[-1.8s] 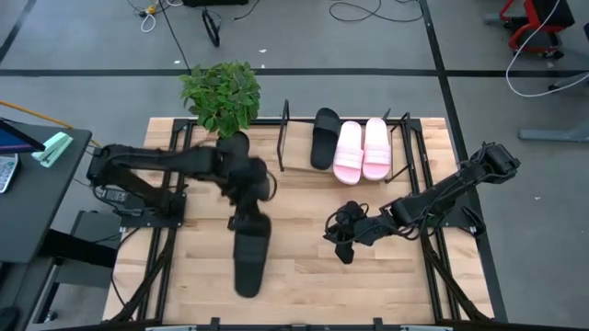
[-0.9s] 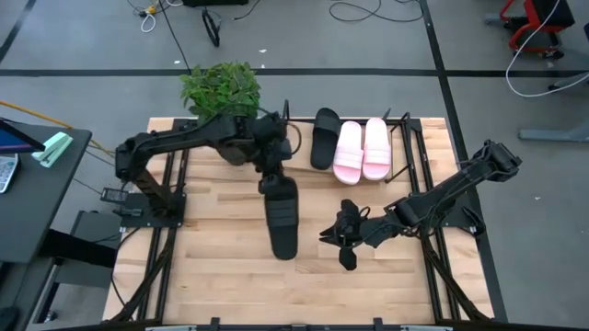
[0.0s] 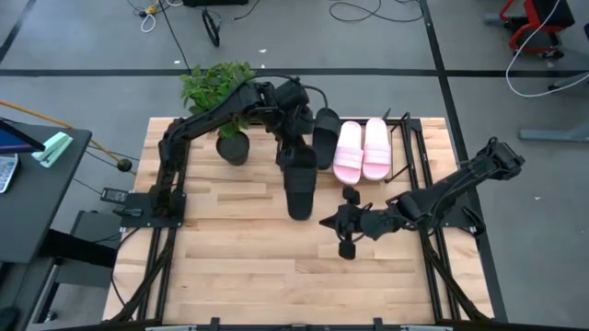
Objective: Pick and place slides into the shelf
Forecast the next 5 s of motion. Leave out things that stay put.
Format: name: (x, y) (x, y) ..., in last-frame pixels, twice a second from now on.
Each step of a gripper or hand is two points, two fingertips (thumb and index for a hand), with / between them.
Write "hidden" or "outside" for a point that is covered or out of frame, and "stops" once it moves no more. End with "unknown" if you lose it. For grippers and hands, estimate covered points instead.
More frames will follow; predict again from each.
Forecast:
black slide sandal: (300, 182) (299, 160) (298, 138) (300, 132) (301, 135) (301, 139) (300, 139) (297, 140) (296, 144) (295, 146) (294, 151)
human hand: outside outside (272, 329)/(277, 320) (277, 329)/(283, 317) (286, 324)/(287, 313) (283, 325)/(287, 308) (275, 327)/(281, 307) (268, 329)/(275, 318) (251, 329)/(248, 324) stops
robot's left gripper: (305, 149)/(305, 151) (310, 120)/(310, 123) (301, 107)/(301, 109) (305, 106)/(305, 109) (308, 107)/(308, 110) (307, 107)/(307, 110) (305, 104)/(305, 106) (300, 108)/(300, 110) (299, 113)/(298, 115) (297, 113)/(297, 116) (297, 119)/(297, 121)
robot's right gripper: (320, 224)/(320, 223) (314, 202)/(315, 202) (313, 193)/(314, 193) stops

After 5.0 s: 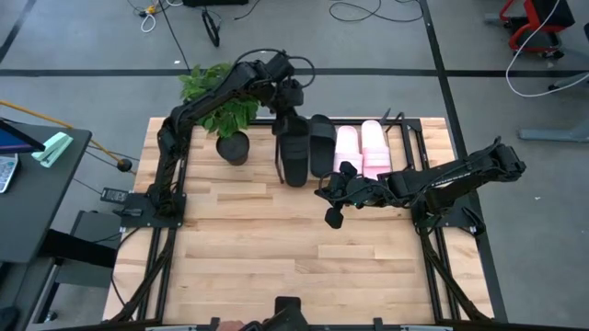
human hand: (249, 329)/(245, 325) (266, 329)/(267, 319) (277, 327)/(279, 314) (281, 328)/(282, 312) (281, 329)/(282, 310) (280, 329)/(281, 306) outside outside outside outside outside
robot's left gripper: (297, 119)/(297, 121) (298, 116)/(298, 119) (302, 116)/(302, 119) (303, 109)/(303, 111) (303, 107)/(304, 111) (305, 103)/(306, 114) (305, 101)/(307, 113) (308, 123)/(310, 131) (310, 134)/(311, 137) (316, 150)/(316, 151) (314, 181)/(314, 182)
robot's right gripper: (315, 193)/(315, 192) (315, 193)/(315, 192) (315, 192)/(315, 191) (316, 192)/(316, 191) (316, 192)/(316, 191) (316, 192)/(316, 192) (316, 192)/(316, 191) (318, 193)/(318, 192) (319, 195)/(319, 195) (340, 185)/(340, 184) (355, 190)/(356, 190)

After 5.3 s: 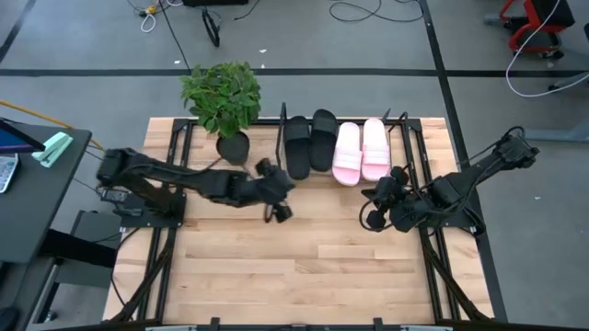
robot's left gripper: (296, 185)/(296, 185) (262, 174)/(262, 174) (245, 166)/(245, 166) (236, 169)/(236, 169) (226, 165)/(226, 165) (230, 188)/(230, 188) (230, 189)/(230, 189) (231, 196)/(231, 196) stops
robot's right gripper: (361, 191)/(361, 191) (366, 191)/(366, 191) (366, 191)/(366, 191) (366, 193)/(366, 193) (366, 193)/(366, 193) (366, 193)/(366, 193) (367, 192)/(367, 192) (367, 191)/(367, 191) (370, 188)/(370, 188) (363, 184)/(363, 184) (370, 173)/(370, 173)

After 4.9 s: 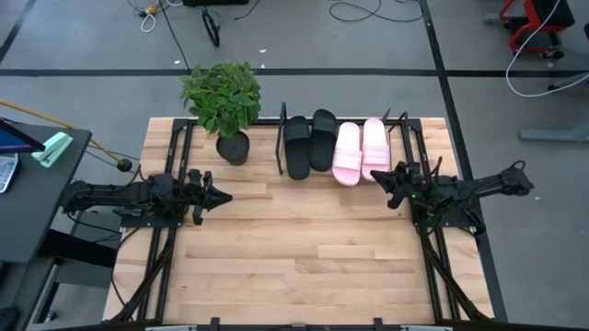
robot's right gripper: (370, 173)/(370, 173) (368, 183)/(368, 183) stops

